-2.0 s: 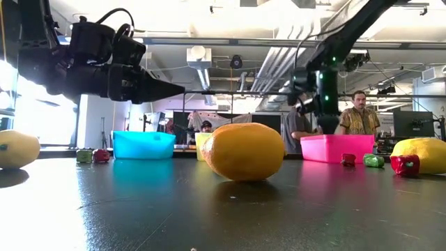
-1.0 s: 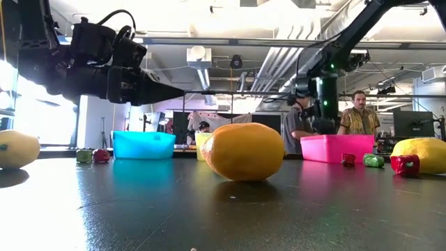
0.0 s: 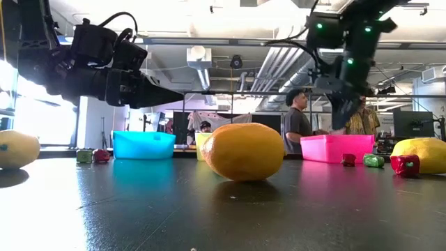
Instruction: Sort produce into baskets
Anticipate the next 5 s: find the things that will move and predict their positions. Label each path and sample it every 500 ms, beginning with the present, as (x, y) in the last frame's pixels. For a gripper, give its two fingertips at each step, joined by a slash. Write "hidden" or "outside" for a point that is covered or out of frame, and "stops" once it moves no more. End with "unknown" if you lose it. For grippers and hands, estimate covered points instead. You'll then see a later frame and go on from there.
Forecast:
small red pepper: (348, 160) (348, 160) (349, 160) (349, 160) (347, 158) (334, 151) (277, 123) (242, 99) (236, 88) (234, 80) (231, 72)
left gripper: (184, 98)/(184, 96) (184, 98)/(184, 96) (184, 99)/(184, 96) (184, 100)/(184, 97) (184, 100)/(184, 97) (185, 96)/(185, 93) (196, 92)/(195, 89) (205, 90)/(207, 81) (210, 85)/(213, 73) (214, 79)/(218, 67) (219, 74)/(223, 60)
right gripper: (334, 130)/(339, 128) (341, 142)/(344, 141) (344, 153)/(350, 151) (343, 161)/(355, 158) (340, 165)/(356, 161) (330, 156)/(340, 153) (275, 124)/(281, 128) (241, 98)/(245, 105) (235, 87)/(240, 93) (232, 78)/(237, 85) (229, 69)/(234, 77)

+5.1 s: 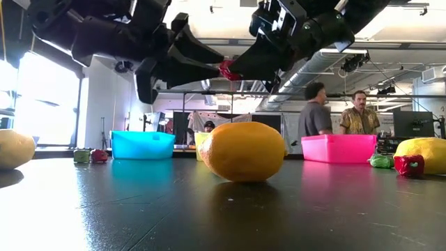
small red pepper: (231, 70) (231, 69) (231, 69) (226, 76) (212, 98) (189, 116) (160, 131) hidden hidden hidden hidden
left gripper: (220, 73)/(224, 59) (223, 70)/(227, 56) (225, 70)/(227, 61) (222, 78)/(222, 69) (211, 100)/(212, 95) (188, 118)/(191, 114) (157, 131)/(161, 130) (154, 136)/(160, 135) (151, 142)/(158, 140) (147, 128)/(154, 126) (143, 103)/(149, 100)
right gripper: (228, 68)/(233, 75) (228, 66)/(234, 74) (227, 66)/(235, 74) (228, 65)/(239, 77) (236, 75)/(245, 84) (242, 81)/(248, 88) (245, 84)/(248, 89) (245, 85)/(248, 89) (245, 86)/(249, 90) stops

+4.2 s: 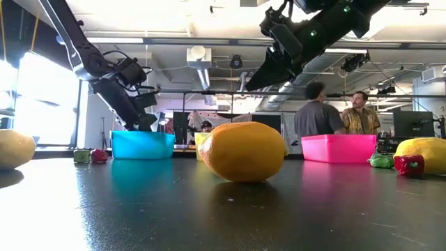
pale yellow lemon: (9, 149) (9, 149) (9, 149) (9, 149) (9, 149) (9, 149) (11, 149) (24, 147) (64, 132) (160, 103) (208, 109)
left gripper: (150, 144)/(157, 142) (146, 118)/(152, 115) (141, 92)/(147, 89) (122, 73)/(130, 70) (49, 84)/(72, 82) (11, 104)/(42, 107) (0, 124)/(52, 128) (3, 146)/(51, 147) (43, 139)/(78, 126) (154, 109)/(165, 98) (207, 115)/(211, 108)
right gripper: (245, 86)/(249, 91) (246, 88)/(250, 92) (247, 89)/(251, 93) (247, 90)/(252, 94) (247, 91)/(252, 95) (248, 96)/(252, 99) stops

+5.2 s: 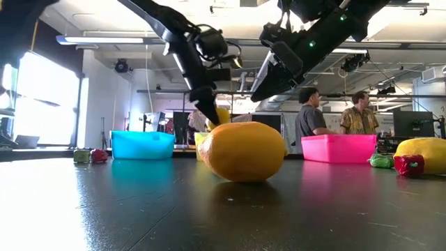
left gripper: (217, 125)/(222, 118) (217, 132)/(224, 125) (217, 138)/(226, 132) (225, 128)/(231, 124) (233, 118)/(235, 115) (236, 118)/(238, 115) (227, 118)/(229, 115) (202, 114)/(204, 110) (176, 110)/(179, 106) (165, 106)/(167, 102) (164, 105)/(165, 102)
right gripper: (250, 98)/(254, 102) (250, 98)/(254, 102) (250, 98)/(254, 102) (251, 100)/(255, 103) (252, 101)/(256, 104) (252, 101)/(256, 105) (252, 100)/(256, 104) (251, 97)/(255, 101) (250, 94)/(254, 98) (295, 97)/(300, 99) (375, 111)/(394, 107)

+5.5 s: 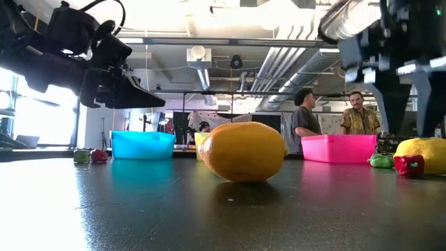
small red pepper: (409, 165) (409, 165) (409, 165) (409, 165) (398, 164) (371, 161) (344, 159) hidden hidden (177, 59) (175, 54)
left gripper: (164, 106)/(165, 102) (164, 106)/(165, 102) (164, 107)/(165, 103) (163, 108)/(165, 104) (163, 108)/(164, 105) (163, 109)/(164, 106) (163, 110)/(164, 106) (165, 104)/(165, 99) (172, 88)/(169, 81) (178, 73)/(171, 64) (177, 68)/(170, 58)
right gripper: (392, 136)/(424, 139) (407, 159)/(427, 161) (405, 159)/(411, 159) (392, 167)/(433, 172) (384, 166)/(408, 169) (360, 158)/(366, 160) (300, 144)/(306, 146) (242, 116)/(247, 119) (205, 72)/(210, 77) (175, 34)/(179, 41) (172, 29)/(177, 36)

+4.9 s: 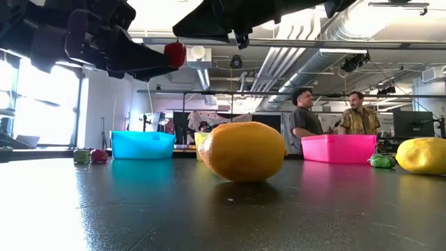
small red pepper: (175, 54) (176, 53) (175, 70) (157, 100) hidden hidden hidden hidden hidden hidden hidden
left gripper: (178, 68)/(170, 58) (176, 65)/(172, 56) (174, 79)/(172, 73) (156, 106)/(157, 102) (137, 132)/(143, 130) (130, 141)/(140, 141) (135, 141)/(148, 141) (145, 139)/(157, 144) (151, 138)/(160, 141) (157, 136)/(164, 137) (166, 133)/(171, 132)
right gripper: (172, 29)/(176, 36) (172, 29)/(178, 36) (178, 24)/(189, 31) (196, 45)/(203, 50) (205, 64)/(209, 67) (206, 66)/(209, 70) (207, 67)/(210, 71) (207, 68)/(210, 72) (207, 68)/(210, 72) (207, 69)/(211, 73) (211, 75)/(214, 79)

